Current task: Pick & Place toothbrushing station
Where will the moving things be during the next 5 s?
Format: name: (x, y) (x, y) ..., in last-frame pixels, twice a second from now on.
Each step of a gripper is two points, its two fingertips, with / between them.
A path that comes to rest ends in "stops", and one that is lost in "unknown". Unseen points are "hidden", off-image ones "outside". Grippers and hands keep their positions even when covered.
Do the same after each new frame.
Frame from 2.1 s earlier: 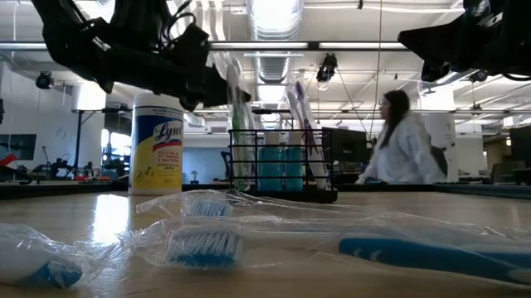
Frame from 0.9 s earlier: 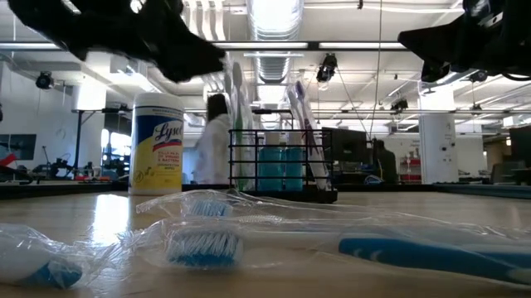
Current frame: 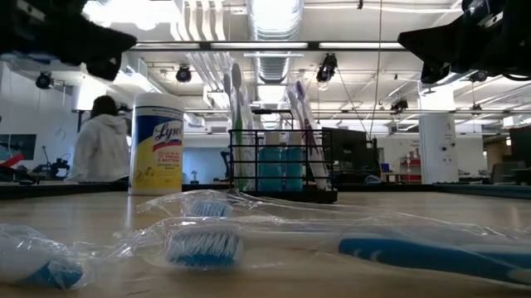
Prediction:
wrapped slim blue toothbrush: (334, 222) (334, 222) (334, 222) (334, 222) (334, 222) (334, 222) (332, 215) (324, 178) (317, 142) (300, 53) (272, 10)
robot's left gripper: (129, 35)/(128, 35) (119, 61)/(119, 61) (122, 71)/(122, 71) (125, 88)/(125, 88) (125, 90)/(124, 90) (125, 91)/(124, 90) (125, 91)/(124, 90) (125, 91)/(124, 91) (125, 91)/(124, 91) (115, 84)/(114, 83) (132, 61)/(119, 51)
robot's right gripper: (398, 37)/(398, 38) (398, 37)/(398, 38) (397, 40)/(397, 41) (355, 29)/(355, 30) (322, 20)/(322, 25) (300, 103)/(305, 117) (310, 194)/(312, 191) (329, 240)/(327, 227) (306, 183)/(306, 182) outside outside

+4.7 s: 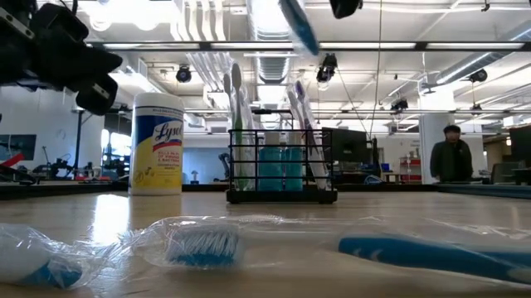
wrapped slim blue toothbrush: (292, 12) (259, 8) (238, 7) (235, 7) (236, 8) (234, 13) (232, 18) (230, 21) (243, 20) (311, 25) (354, 46)
robot's left gripper: (119, 74)/(117, 73) (147, 57)/(127, 41) (190, 10)/outside (239, 13)/outside (246, 5)/(245, 3) (245, 29)/(244, 27) (245, 36)/(244, 34) (246, 30)/(244, 28) (246, 31)/(243, 26) (223, 28)/(208, 10) (149, 35)/(148, 34)
robot's right gripper: outside outside outside outside outside outside outside outside outside outside (345, 23)/(346, 24)

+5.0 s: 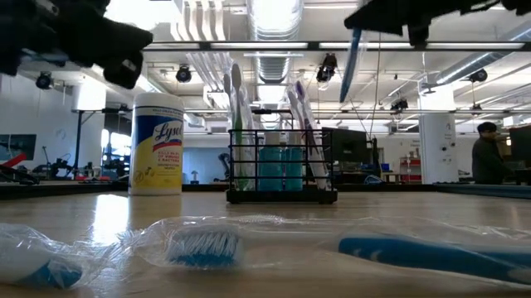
wrapped slim blue toothbrush: (354, 46) (329, 71) (320, 97) (312, 122) (308, 132) stops
robot's left gripper: (149, 35)/(148, 34) (134, 46)/(131, 44) (133, 46)/(130, 44) (133, 49)/(130, 47) (133, 50)/(130, 48) (130, 50)/(127, 47) (109, 38)/(105, 36) (108, 36)/(104, 33) (108, 47)/(104, 44) (107, 52)/(103, 49) (107, 52)/(103, 49)
robot's right gripper: (345, 23)/(346, 24) (321, 53)/(322, 53) (308, 71)/(308, 71) (303, 104)/(303, 104) (297, 111)/(304, 112) (308, 72)/(321, 75) outside/(343, 11) (356, 18)/(350, 46) (379, 94)/(358, 121) (320, 220)/(323, 192) (334, 247)/(328, 219)

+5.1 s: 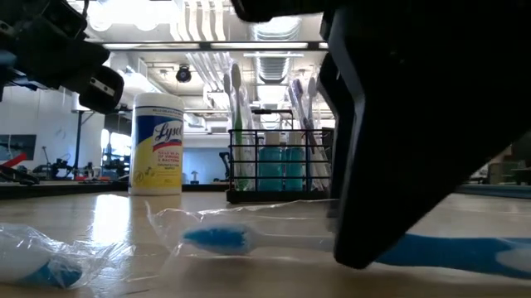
wrapped blue and white toothbrush: (366, 245) (336, 122) hidden (313, 35) (315, 51) (319, 76) (320, 108) (319, 122) (318, 128) stops
robot's left gripper: (107, 52)/(103, 49) (107, 52)/(103, 49) (106, 53)/(103, 51) (107, 57)/(103, 55) (111, 61)/(107, 59) (111, 61)/(107, 59) (111, 61)/(107, 59) (111, 61)/(107, 59) (111, 61)/(107, 59) (104, 61)/(100, 58) (100, 73)/(99, 73)
robot's right gripper: (339, 252)/(332, 229) (300, 180)/(300, 179) outside outside (316, 31)/(316, 31) (321, 56)/(322, 57) (322, 92)/(323, 93) (322, 120)/(322, 120) (318, 108)/(320, 110) (303, 62)/(313, 72) outside/(262, 2)

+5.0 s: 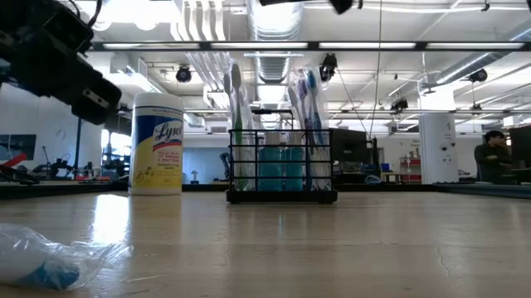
wrapped blue and white toothbrush: (25, 260) (25, 260) (25, 260) (43, 243) (87, 201) (131, 159) (190, 82) (241, 7) (247, 13) (250, 21) (251, 15)
robot's left gripper: (100, 73)/(99, 73) (98, 18)/(97, 17) (87, 19)/(84, 16) (85, 36)/(83, 34) (85, 37)/(83, 36) (83, 37)/(81, 36) (88, 22)/(86, 21) (111, 38)/(110, 37) (128, 62)/(124, 57) (144, 38)/(143, 36) (177, 12)/(177, 9)
robot's right gripper: outside/(262, 2) outside/(88, 26) outside outside (108, 268)/(145, 256) (128, 249)/(131, 248) (190, 46)/(192, 47) (216, 1)/(217, 3) (239, 21)/(240, 22) (252, 35)/(253, 36) (250, 23)/(251, 24)

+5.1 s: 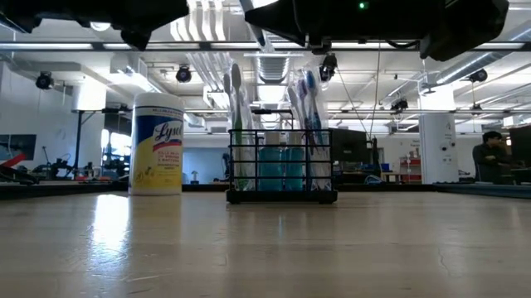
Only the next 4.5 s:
wrapped blue and white toothbrush: (251, 13) (248, 13) (245, 12) (242, 11) (230, 15) (212, 41) (239, 66) (242, 86) (245, 105) (248, 124)
robot's left gripper: (182, 5)/outside outside outside outside outside (212, 26)/(211, 25) (240, 37)/(240, 37) (248, 70)/(248, 70) (252, 113)/(252, 113) (243, 90)/(247, 86)
robot's right gripper: (249, 18)/(250, 19) (241, 1)/(242, 2) (240, 13)/(241, 14) (240, 12)/(241, 13) (243, 11)/(248, 18) outside/(276, 1) (279, 3)/(279, 4) (280, 9)/(280, 9) stops

